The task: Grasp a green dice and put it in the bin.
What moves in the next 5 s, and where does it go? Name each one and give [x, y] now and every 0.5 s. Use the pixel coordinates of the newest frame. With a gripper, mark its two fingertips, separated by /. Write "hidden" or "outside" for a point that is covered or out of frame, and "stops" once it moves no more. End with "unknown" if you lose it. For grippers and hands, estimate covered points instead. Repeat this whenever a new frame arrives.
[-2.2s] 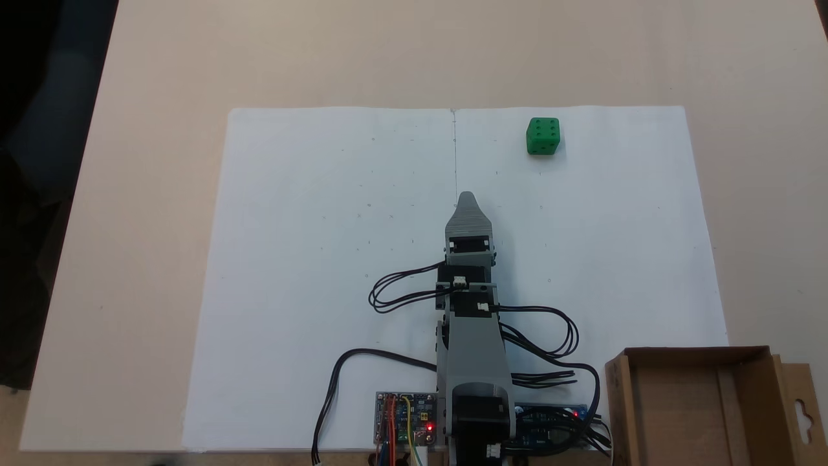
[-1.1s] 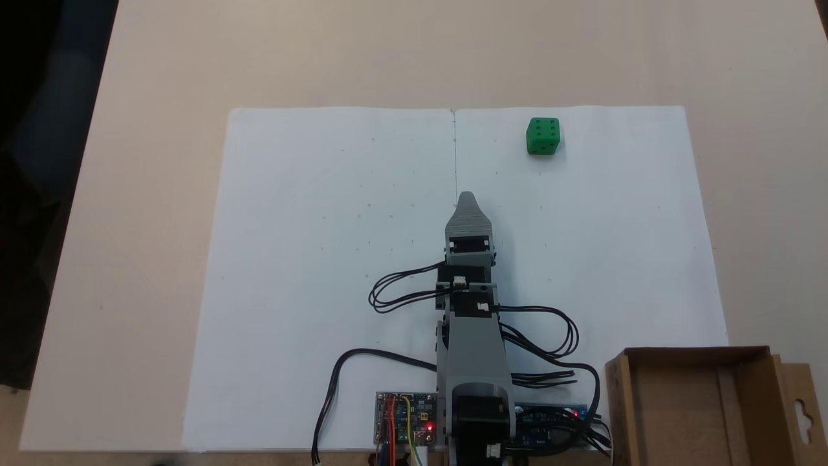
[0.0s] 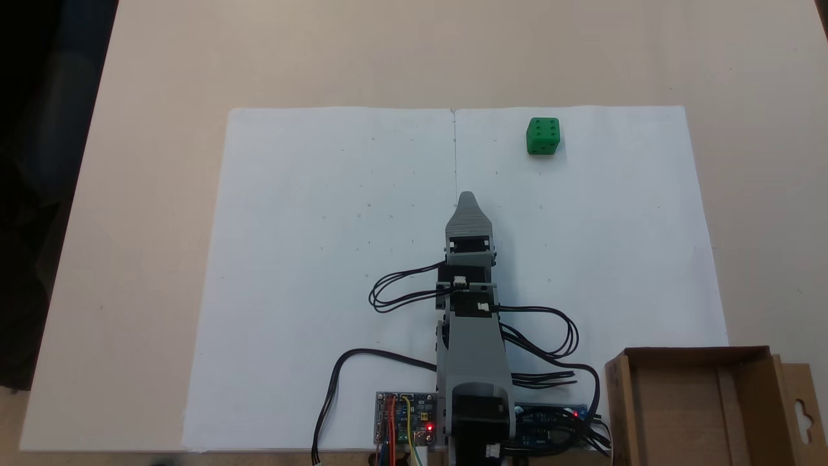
gripper: [466, 194]/[465, 232] [539, 180]/[523, 220] [564, 123]/[548, 163] [538, 96]/[535, 137] [540, 85]/[537, 125] [542, 87]/[542, 126] [544, 98]/[545, 135] [543, 107]/[544, 143] [543, 110]/[544, 144] [543, 118]/[543, 144] [554, 119]/[554, 140]

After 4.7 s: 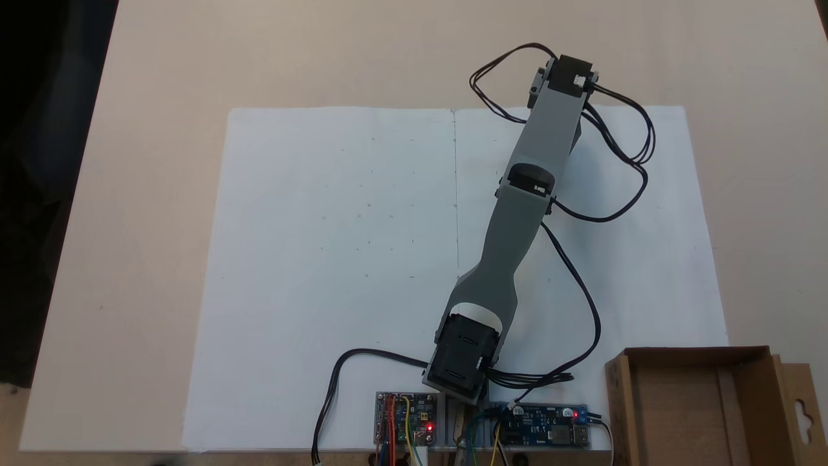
gripper: [545, 117]/[546, 137] [616, 117]/[611, 139] [772, 242]/[750, 261] [801, 394]/[769, 401] [744, 416]/[716, 424] [779, 412]/[729, 426] outside/[790, 386] [699, 128]/[666, 169] [499, 97]/[492, 140] [466, 133]/[463, 174] [464, 173]/[462, 208]

